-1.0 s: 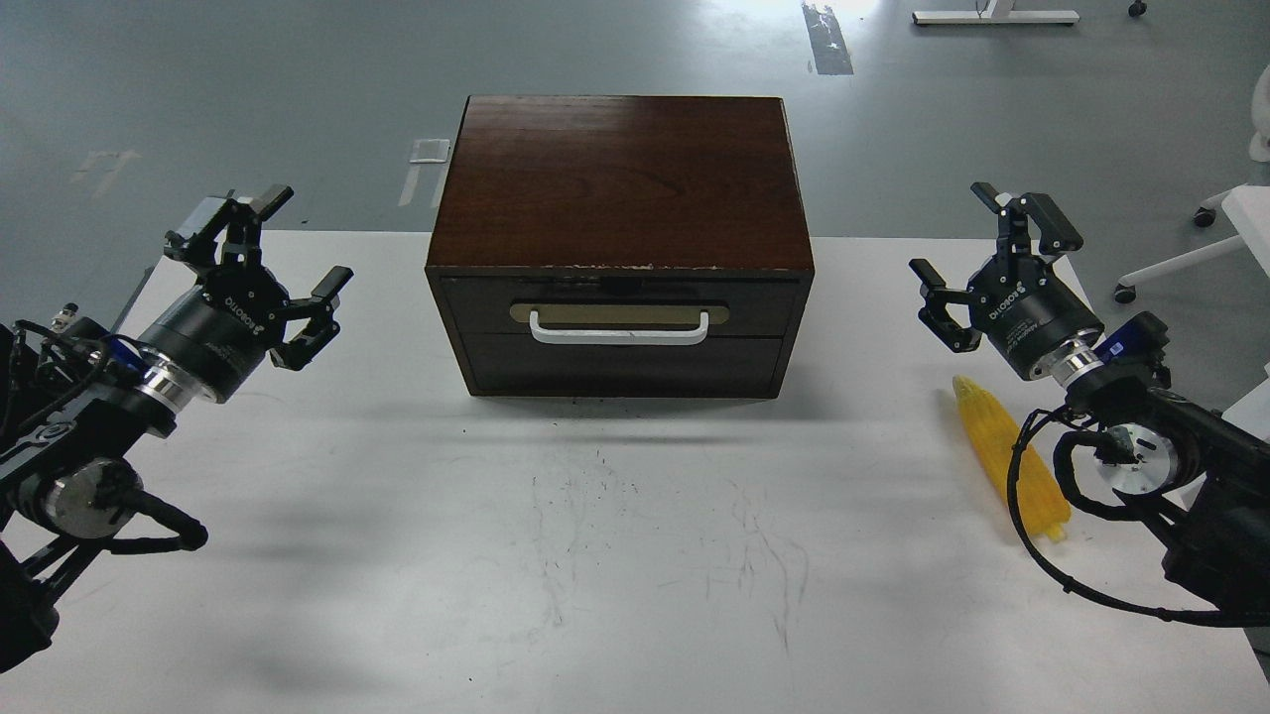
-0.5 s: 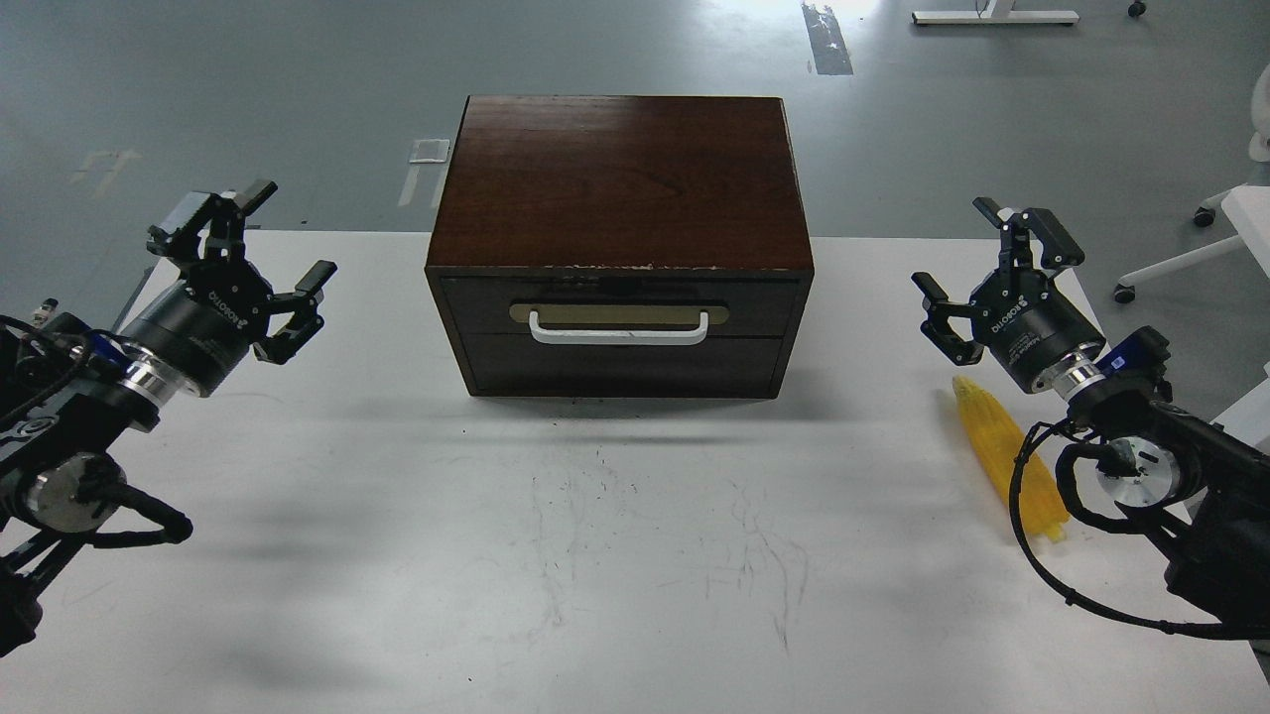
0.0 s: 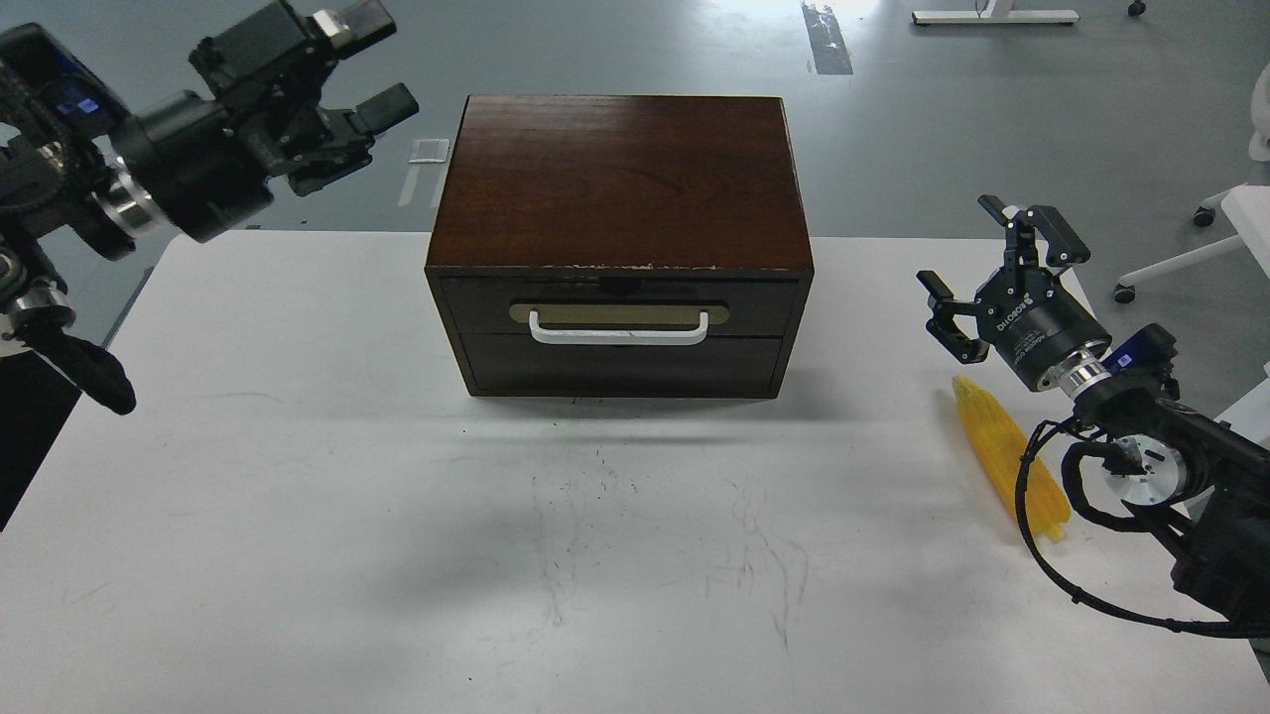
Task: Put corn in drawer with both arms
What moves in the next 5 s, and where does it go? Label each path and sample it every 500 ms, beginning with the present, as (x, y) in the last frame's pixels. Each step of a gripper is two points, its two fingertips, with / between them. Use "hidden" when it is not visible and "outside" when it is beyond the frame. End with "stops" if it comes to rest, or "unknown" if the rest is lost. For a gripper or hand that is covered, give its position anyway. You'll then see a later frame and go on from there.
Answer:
wooden drawer with white handle: (619, 303) (619, 303) (619, 303) (619, 305) (618, 308) (617, 311) (616, 328) (615, 350) stops
robot's left gripper: (388, 0)/(413, 79) (751, 309)/(706, 249) (694, 387)/(667, 303) (671, 391)/(646, 310) (655, 408)/(632, 328) (654, 426)/(632, 346) (675, 471)/(661, 383) (656, 516)/(651, 421) (640, 499)/(635, 403) (733, 396)/(706, 295) outside/(553, 84)
robot's right gripper: (988, 202)/(929, 271) (994, 208)/(936, 276) (1003, 211)/(946, 278) (1003, 212)/(946, 280) (1002, 213)/(945, 280) (1001, 213)/(944, 281) (1002, 213)/(946, 281) (1003, 213)/(946, 280) (1003, 213)/(946, 280) (1009, 213)/(952, 281) (1054, 190)/(996, 263)

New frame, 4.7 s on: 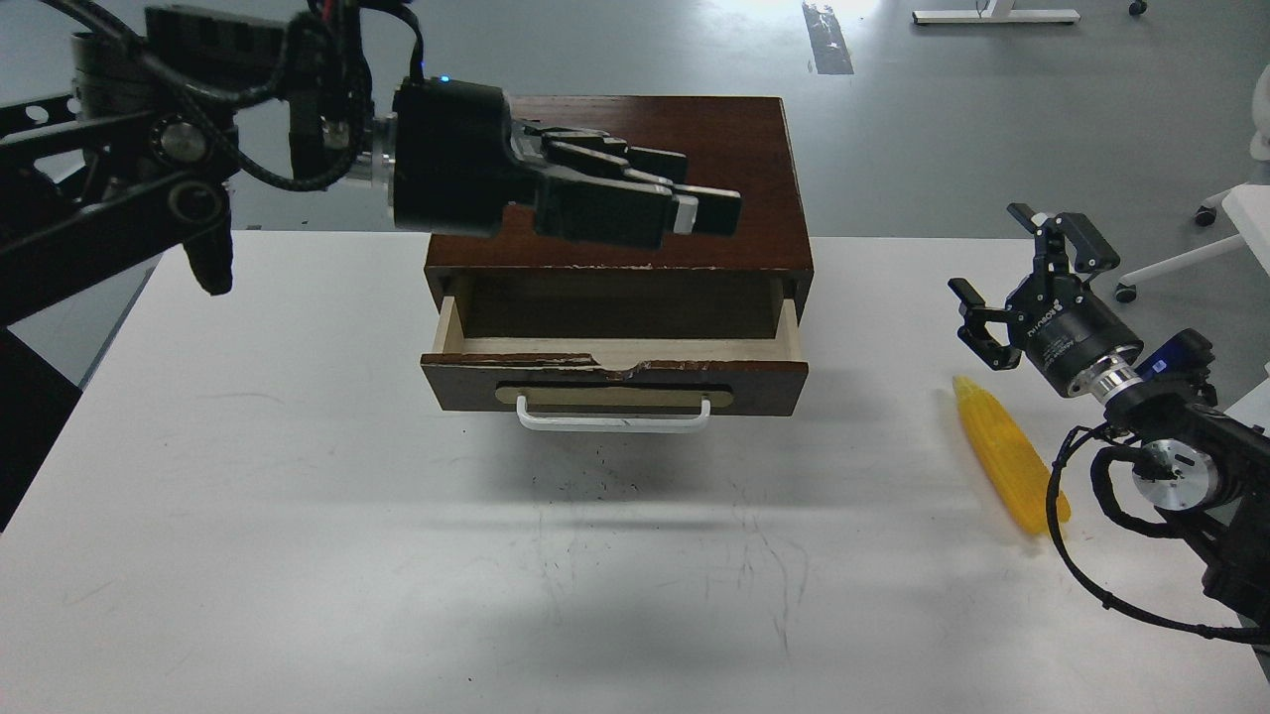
yellow corn cob: (1010, 458) (1010, 458) (1010, 458) (1010, 458) (1003, 462) (976, 318) (870, 236) (712, 277) (593, 308) (596, 316) (593, 335)
robot's left gripper: (741, 204)/(692, 170) (414, 14)/(451, 113) (355, 37)/(407, 130) (363, 40)/(415, 134) (354, 40)/(408, 134) (354, 39)/(409, 133) (346, 34)/(402, 128) (323, 21)/(382, 117) stops
robot's right gripper: (1018, 211)/(960, 279) (1066, 164)/(1020, 243) (1054, 325)/(1106, 350) (1028, 423)/(1084, 426) (991, 459)/(1003, 460) (990, 382)/(991, 382) (792, 145)/(794, 144) (612, 256)/(613, 254) (610, 323)/(615, 293) (612, 332)/(622, 279) (637, 151)/(686, 76)

